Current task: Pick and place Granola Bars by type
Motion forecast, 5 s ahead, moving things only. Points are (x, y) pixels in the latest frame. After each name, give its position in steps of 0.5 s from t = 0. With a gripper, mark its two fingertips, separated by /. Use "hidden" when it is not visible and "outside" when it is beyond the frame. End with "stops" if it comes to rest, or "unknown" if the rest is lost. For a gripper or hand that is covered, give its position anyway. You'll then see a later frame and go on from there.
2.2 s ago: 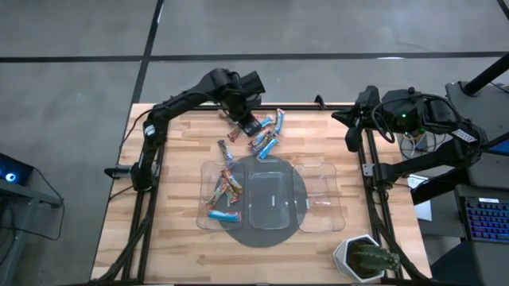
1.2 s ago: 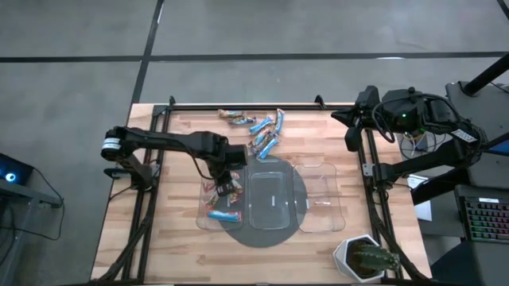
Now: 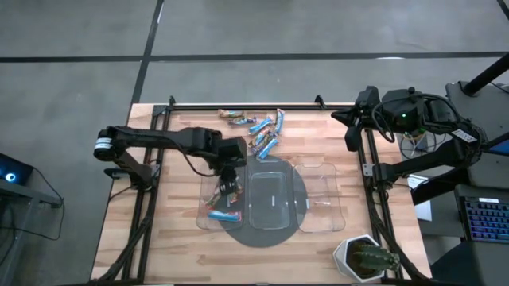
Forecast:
robot's left gripper: (236, 182)/(236, 182) (237, 142)/(237, 142) (226, 133)/(226, 133) (218, 132)/(218, 132) (217, 134)/(217, 134) (216, 133)/(216, 133) (216, 134)/(216, 134) (216, 134)/(216, 134) (216, 135)/(216, 135) (213, 136)/(213, 136) (212, 136)/(212, 136)
robot's right gripper: (332, 115)/(332, 115) (331, 114)/(331, 114) (324, 110)/(324, 110) (307, 101)/(307, 101) (303, 85)/(307, 79) (281, 96)/(286, 83) (274, 105)/(275, 92) (272, 116)/(271, 103) (267, 129)/(264, 118) (263, 135)/(260, 126) (261, 141)/(256, 132)

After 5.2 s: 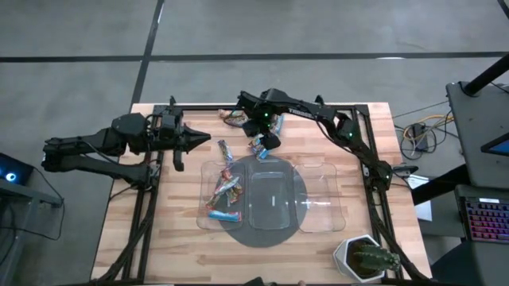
blue granola bar: (262, 143) (262, 143) (263, 143) (263, 142) (261, 138) (263, 137) (269, 147) (275, 157) (275, 180) (269, 207) (270, 207)
robot's right gripper: (261, 144)/(256, 136) (264, 144)/(259, 136) (265, 145)/(261, 137) (264, 143)/(263, 139) (265, 140)/(264, 140) (264, 130)/(263, 130) (263, 145)/(263, 144) (266, 172)/(266, 171) (274, 179)/(274, 177) (274, 183)/(273, 176) (267, 172)/(266, 166)

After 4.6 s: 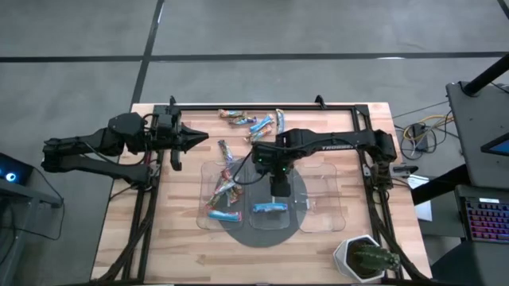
robot's left gripper: (208, 135)/(208, 135) (208, 135)/(208, 135) (208, 135)/(208, 135) (208, 132)/(208, 132) (198, 116)/(198, 116) (199, 114)/(201, 122) (202, 122)/(205, 131) (206, 113)/(209, 123) (207, 103)/(208, 112) (209, 103)/(208, 112) (215, 108)/(219, 114)
robot's right gripper: (273, 183)/(272, 175) (267, 167)/(267, 163) (283, 141)/(283, 141) (307, 133)/(307, 133) (328, 126)/(328, 126) (328, 126)/(328, 126) (328, 126)/(328, 126) (324, 128)/(324, 128) stops

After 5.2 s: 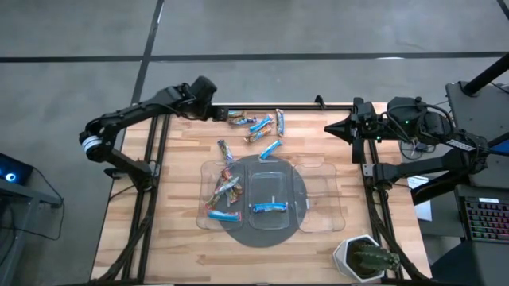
robot's left gripper: (214, 115)/(221, 116) (213, 133)/(220, 131) (214, 133)/(219, 131) (226, 138)/(232, 137) (231, 134)/(238, 134) (221, 136)/(232, 138) (220, 144)/(231, 145) (221, 149)/(231, 149) (220, 151)/(228, 151) (222, 152)/(226, 152) (226, 148)/(229, 149)

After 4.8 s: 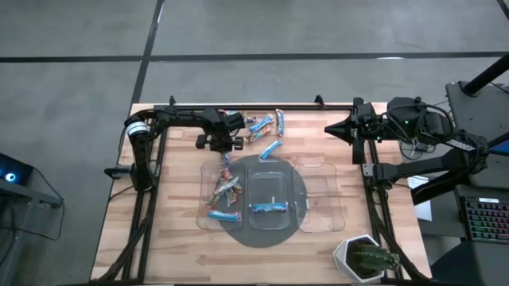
dark blue patterned granola bar: (225, 153) (229, 141) (239, 113) (247, 100) (255, 113) (263, 135) (267, 150) (267, 166) (270, 176) (274, 185) (278, 192)
robot's left gripper: (223, 152)/(226, 152) (228, 139)/(231, 139) (241, 107)/(244, 108) (247, 95)/(250, 95) (255, 107)/(257, 109) (263, 131)/(265, 134) (269, 152)/(269, 156) (266, 169)/(267, 173) (271, 182)/(271, 184) (271, 181)/(271, 186) (278, 173)/(278, 178)

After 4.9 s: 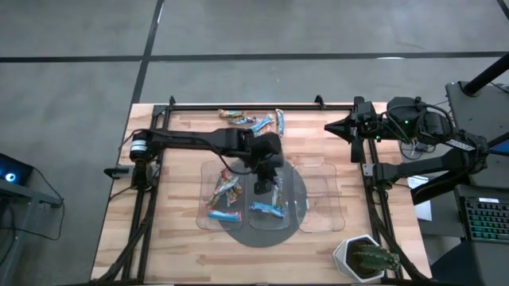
robot's left gripper: (276, 176)/(276, 182) (281, 157)/(281, 157) (268, 135)/(268, 135) (242, 124)/(242, 124) (228, 128)/(228, 128) (209, 120)/(209, 120) (185, 111)/(185, 111) (174, 114)/(174, 114) (191, 122)/(191, 122) (200, 112)/(200, 112) (199, 108)/(199, 108)
robot's right gripper: (324, 127)/(324, 127) (324, 127)/(324, 127) (323, 128)/(323, 128) (314, 122)/(314, 122) (305, 90)/(305, 90) (290, 74)/(290, 74) (272, 77)/(272, 77) (264, 76)/(264, 76) (260, 84)/(262, 78) (261, 86)/(263, 80) (261, 97)/(263, 91)

